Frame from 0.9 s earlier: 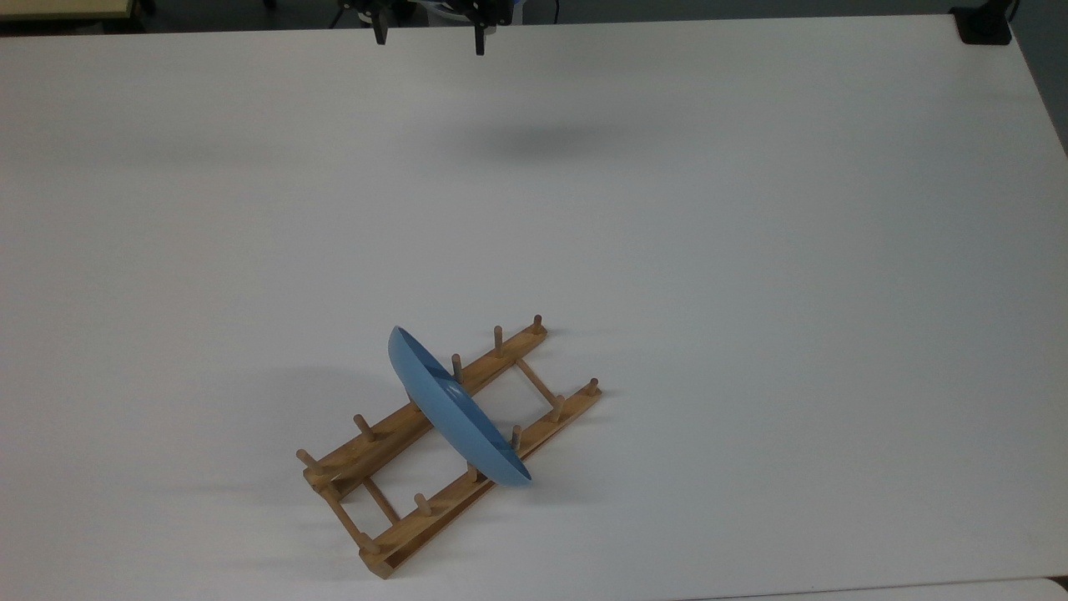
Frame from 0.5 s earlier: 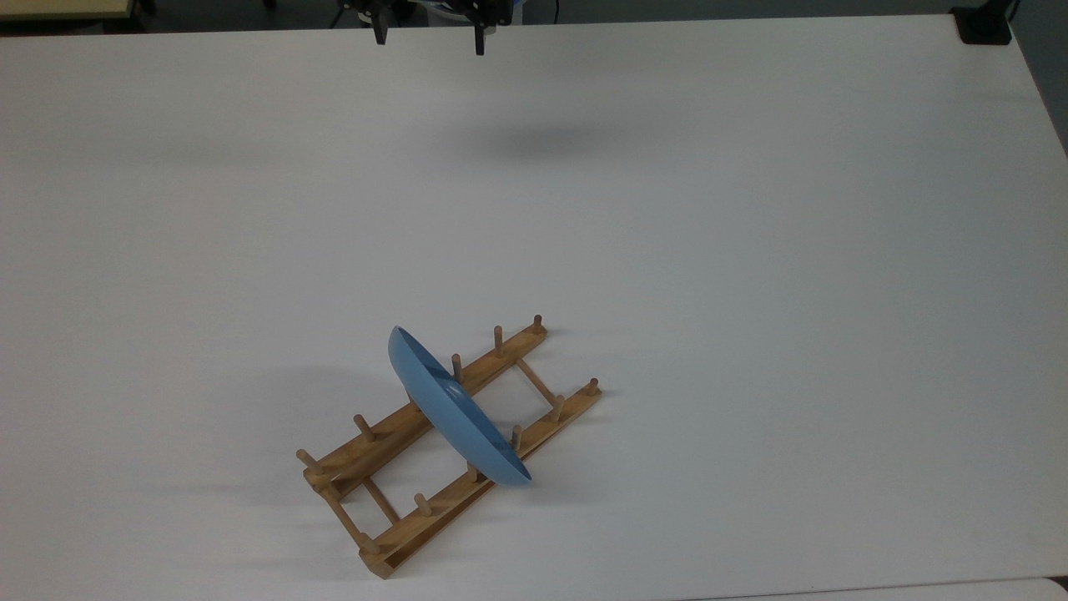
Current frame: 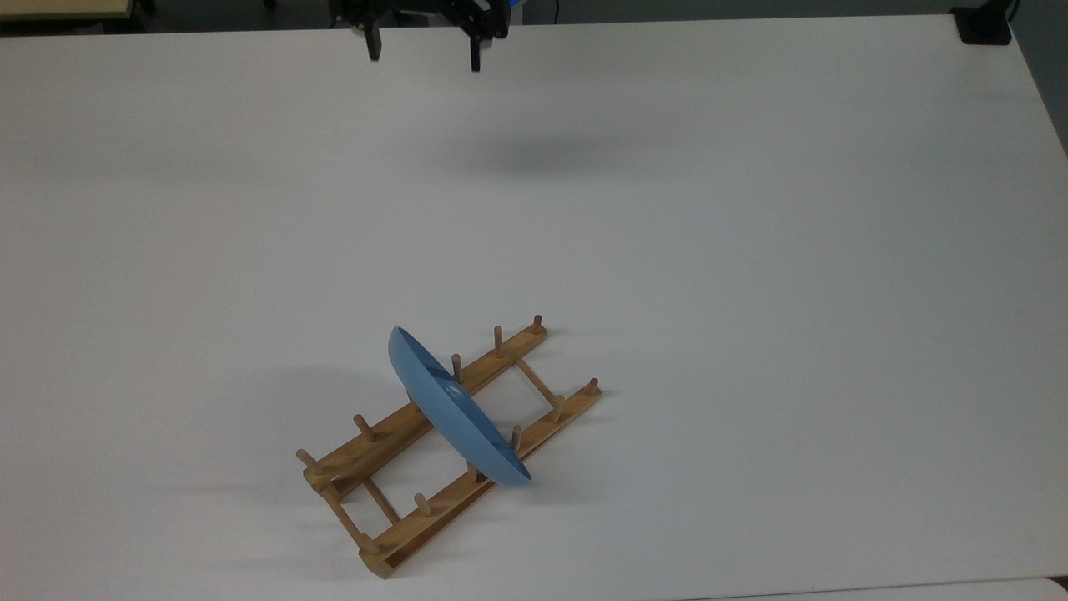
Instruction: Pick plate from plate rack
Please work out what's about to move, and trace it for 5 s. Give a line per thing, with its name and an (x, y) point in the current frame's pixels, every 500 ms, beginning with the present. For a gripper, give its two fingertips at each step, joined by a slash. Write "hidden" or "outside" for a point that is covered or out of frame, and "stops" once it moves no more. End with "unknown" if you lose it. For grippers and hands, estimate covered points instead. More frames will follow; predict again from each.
blue plate: (459, 407) (459, 407) (459, 407) (459, 407) (456, 409) (447, 403) (430, 354) (493, 279) (522, 188) (523, 153) (519, 159)
gripper: (382, 55)/(473, 64) (343, 203)/(436, 215) (344, 302)/(417, 320) (371, 331)/(422, 344) (384, 341)/(400, 345) (362, 339)/(367, 341) (309, 278)/(314, 280) (386, 239)/(391, 240) (436, 186)/(440, 185) (448, 176)/(451, 174) (460, 196)/(462, 194)

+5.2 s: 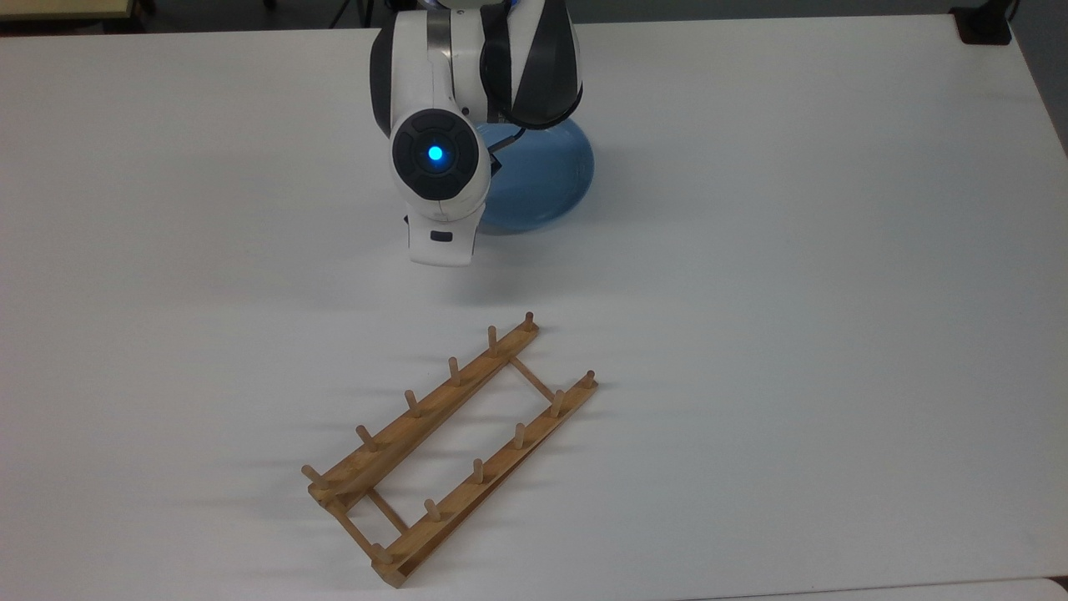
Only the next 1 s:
gripper: (457, 204)/(462, 200) (415, 213)/(470, 191) (398, 125)/(487, 130)

